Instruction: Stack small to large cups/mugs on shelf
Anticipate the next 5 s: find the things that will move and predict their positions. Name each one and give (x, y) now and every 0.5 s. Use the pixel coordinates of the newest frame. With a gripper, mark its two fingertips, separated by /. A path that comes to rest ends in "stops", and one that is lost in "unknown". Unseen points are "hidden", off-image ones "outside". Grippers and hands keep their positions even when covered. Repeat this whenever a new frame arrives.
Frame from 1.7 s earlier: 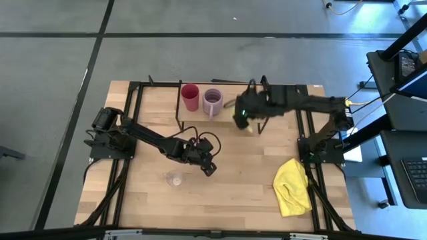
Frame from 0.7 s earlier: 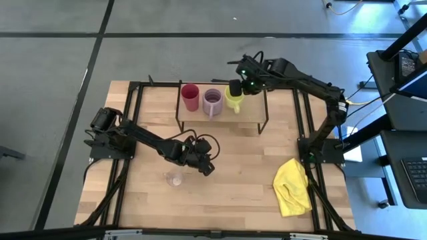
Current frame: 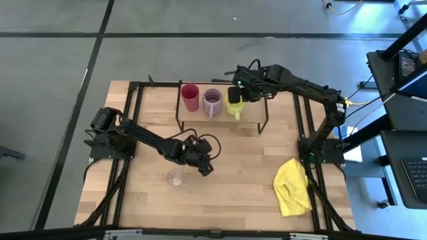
robot's left gripper: (208, 152)/(210, 155) (208, 153)/(210, 156) (209, 153)/(211, 156) (209, 153)/(211, 156) (209, 153)/(210, 156) (209, 153)/(210, 156) (207, 144)/(209, 148) (167, 151)/(169, 155) (164, 170)/(165, 175) (164, 173)/(164, 178) (167, 176)/(166, 181)
robot's right gripper: (244, 98)/(245, 98) (240, 102)/(246, 101) (246, 110)/(246, 109) (242, 116)/(242, 116) (239, 118)/(239, 118) (238, 118)/(238, 118) (237, 109)/(238, 108) (259, 116)/(266, 110) (257, 127)/(263, 122) stops

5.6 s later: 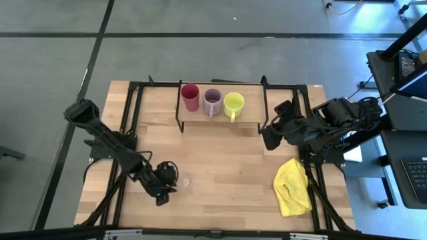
clear plastic cup: (183, 180) (189, 178) (195, 175) (201, 174) (206, 177) stops
robot's left gripper: (176, 187)/(176, 191) (198, 186)/(198, 191) (181, 182)/(182, 187) (191, 177)/(192, 182) (192, 177)/(193, 181) (194, 179)/(195, 183) (188, 188)/(188, 193) (179, 180)/(178, 185) (175, 176)/(174, 180) (175, 176)/(174, 179) (178, 170)/(178, 174)
robot's right gripper: (260, 132)/(266, 129) (266, 142)/(269, 140) (270, 147)/(273, 145) (269, 147)/(272, 144) (262, 158)/(265, 156) (241, 178)/(245, 175) (223, 162)/(227, 160) (217, 163)/(218, 163) (214, 211)/(214, 211) (282, 154)/(282, 154) (267, 166)/(267, 166)

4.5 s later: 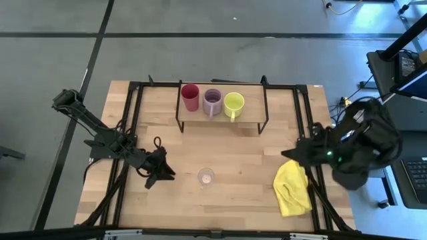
clear plastic cup: (206, 177) (206, 177) (206, 177) hidden hidden hidden hidden hidden hidden hidden (214, 150)
robot's left gripper: (175, 176)/(174, 179) (178, 170)/(178, 174) (180, 167)/(180, 170) (178, 168)/(178, 171) (177, 167)/(177, 170) (175, 167)/(175, 170) stops
robot's right gripper: (282, 154)/(282, 154) (267, 166)/(267, 166) (236, 176)/(236, 176) (217, 174)/(217, 174) (216, 169)/(216, 168) (211, 180)/(216, 178) (211, 183)/(217, 182) (210, 182)/(215, 182) (213, 182)/(213, 181) (217, 181)/(217, 181) (227, 154)/(227, 154)

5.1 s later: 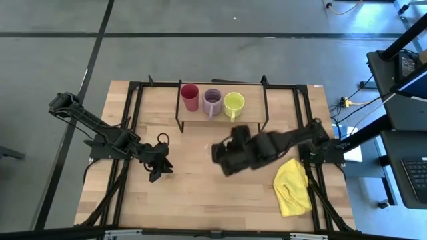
clear plastic cup: (214, 150) (235, 105) (259, 96) (264, 109) (257, 107) (252, 106) stops
robot's right gripper: (228, 147)/(228, 147) (256, 96)/(256, 96) (275, 92)/(275, 92) (273, 105)/(274, 105) (266, 101)/(266, 101) (261, 101)/(261, 101) (265, 104)/(265, 104) (263, 103)/(263, 103) stops

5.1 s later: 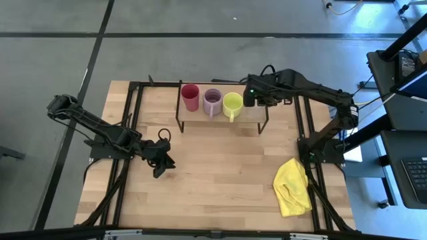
robot's left gripper: (175, 164)/(175, 167) (177, 166)/(177, 169) (164, 128)/(161, 133) (151, 119)/(149, 123) (151, 120)/(149, 124) (167, 126)/(167, 129) stops
robot's right gripper: (261, 102)/(263, 102) (238, 77)/(239, 76) (269, 141)/(267, 138) (302, 138)/(300, 136) (298, 136)/(297, 133) (286, 144)/(285, 142) stops

